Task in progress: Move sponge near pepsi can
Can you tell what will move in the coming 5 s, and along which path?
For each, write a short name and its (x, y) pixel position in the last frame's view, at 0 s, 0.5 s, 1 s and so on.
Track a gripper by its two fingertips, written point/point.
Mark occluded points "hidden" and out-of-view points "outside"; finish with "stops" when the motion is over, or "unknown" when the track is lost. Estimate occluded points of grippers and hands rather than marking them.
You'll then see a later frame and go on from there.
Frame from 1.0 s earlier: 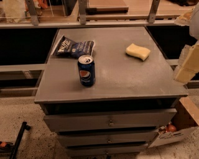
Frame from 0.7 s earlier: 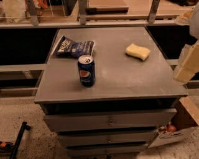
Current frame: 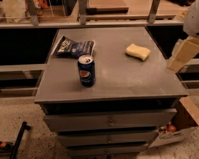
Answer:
robot gripper: (169, 72)/(174, 19) (166, 65)/(176, 18) (163, 60)/(176, 19) (160, 59)/(171, 23) (157, 58)/(167, 26) (156, 59)/(166, 30) (153, 60)/(164, 35) (147, 60)/(159, 37) (140, 62)/(152, 40) (136, 64)/(147, 45) (135, 65)/(145, 48)

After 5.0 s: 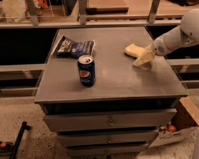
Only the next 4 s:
yellow sponge: (137, 52) (134, 53) (133, 52) (132, 49) (129, 52) (126, 57) (122, 63) (117, 69) (113, 75)
robot gripper: (135, 65)/(145, 48) (135, 63)/(143, 50) (136, 60)/(141, 48) (136, 58)/(140, 45) (135, 60)/(137, 46) (133, 65)/(133, 50) (129, 71)/(128, 55) (126, 77)/(123, 61) (122, 84)/(118, 66)

